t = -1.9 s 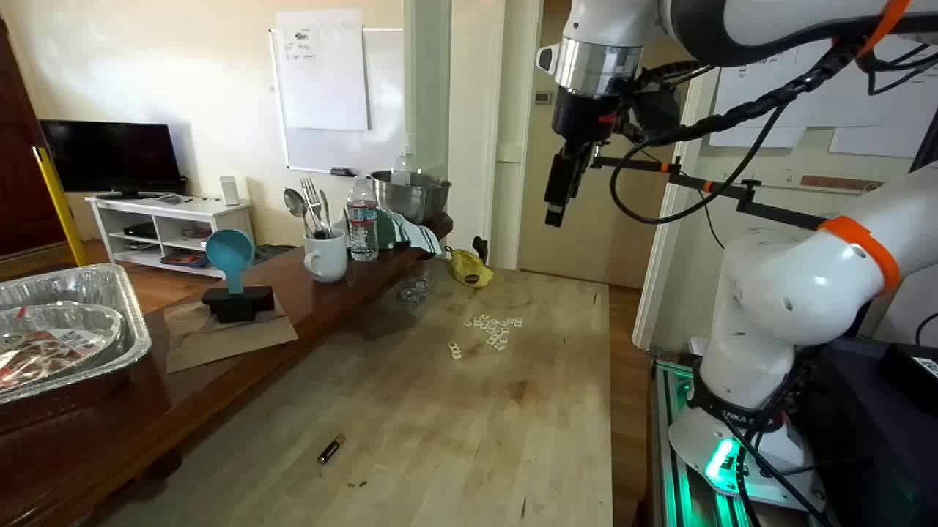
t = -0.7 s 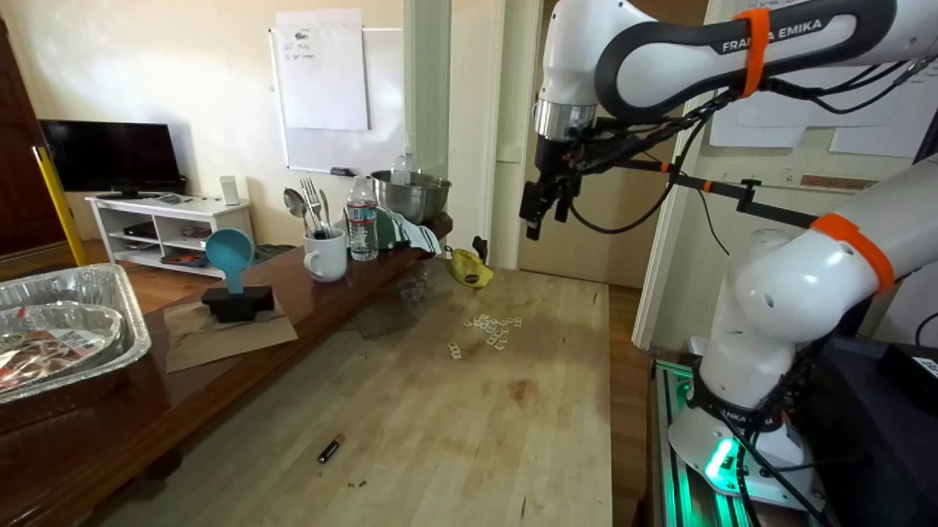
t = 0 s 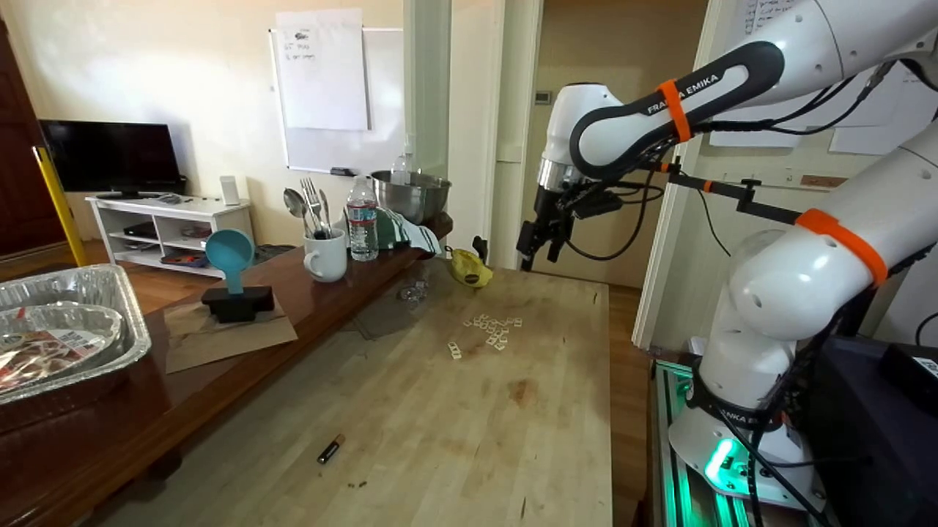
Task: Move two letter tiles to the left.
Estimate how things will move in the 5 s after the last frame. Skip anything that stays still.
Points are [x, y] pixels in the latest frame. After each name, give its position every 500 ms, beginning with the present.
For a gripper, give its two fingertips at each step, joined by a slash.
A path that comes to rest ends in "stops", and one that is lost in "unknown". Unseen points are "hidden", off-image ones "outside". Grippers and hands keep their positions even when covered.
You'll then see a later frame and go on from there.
gripper: [550, 261]/[527, 270] [547, 264]/[525, 273] [535, 266]/[521, 283] [508, 274]/[500, 289] [504, 287]/[497, 299] [501, 286]/[497, 300] [495, 293]/[492, 301] [486, 302]/[486, 302] [483, 312]/[483, 312] [475, 313]/[474, 313] [468, 320]/[468, 320]

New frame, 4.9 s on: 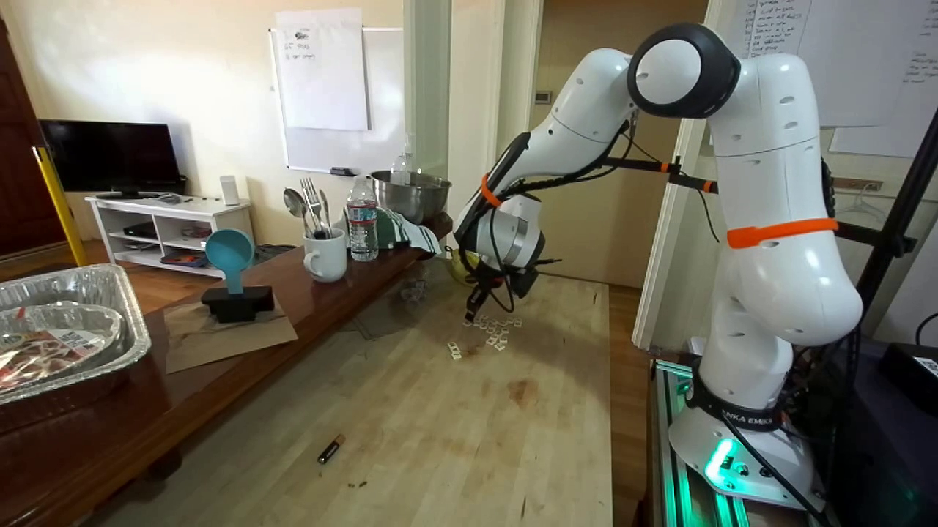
gripper: [469, 319]/[469, 319] [462, 319]/[462, 319] [462, 322]/[462, 322] [462, 319]/[462, 319] [470, 320]/[470, 321] [468, 317]/[468, 317] [465, 318]/[465, 318] [466, 320]/[466, 320] [467, 324]/[467, 324] [461, 327]/[461, 327] [454, 332]/[454, 333]

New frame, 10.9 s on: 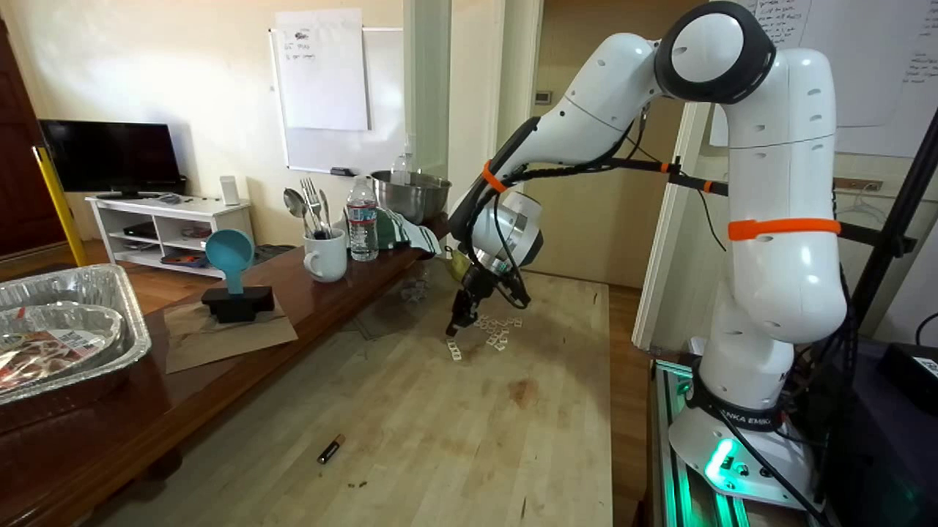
gripper: [450, 335]/[450, 335] [448, 327]/[448, 328] [452, 323]/[452, 323] [474, 324]/[474, 325] [488, 328]/[488, 328] stops

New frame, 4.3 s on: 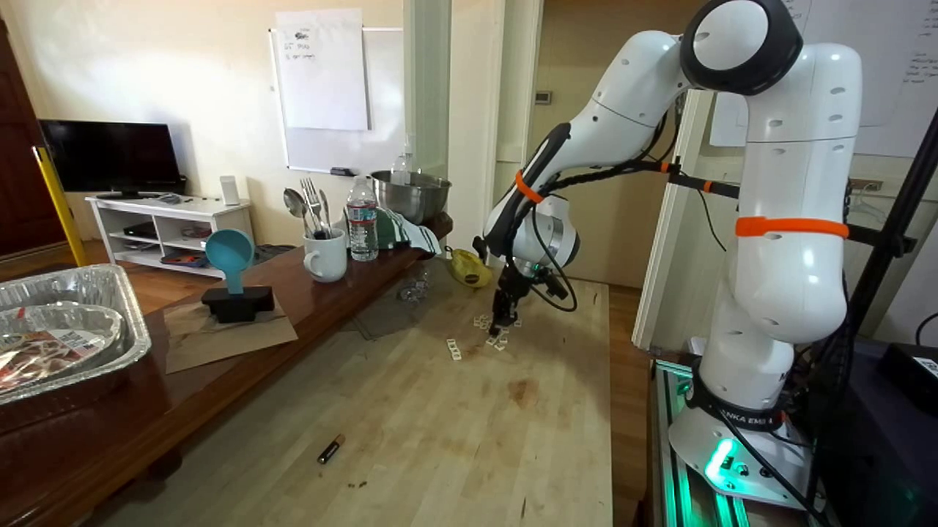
white letter tile: [492, 338] [491, 338] [489, 336] [485, 329] [482, 328] [481, 329] [473, 337] stops
gripper: [493, 334]/[493, 334] [491, 335]/[491, 335] [490, 334]/[490, 334] [486, 326]/[486, 326] [483, 325]/[482, 325] [481, 326]/[481, 326] [474, 332]/[474, 332] [473, 328]/[473, 329] [464, 312]/[464, 312] [457, 313]/[457, 313] [468, 322]/[468, 322]

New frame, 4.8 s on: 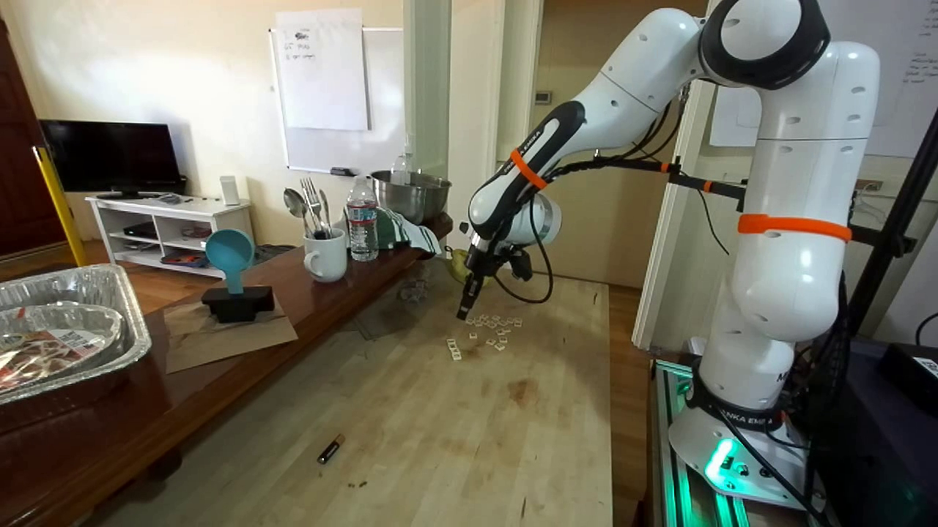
gripper: [461, 318]/[461, 318] [476, 328]/[476, 329] [477, 335]/[477, 335] [473, 336]/[473, 336] [470, 335]/[470, 335] [465, 332]/[465, 332] [461, 332]/[461, 332] stops

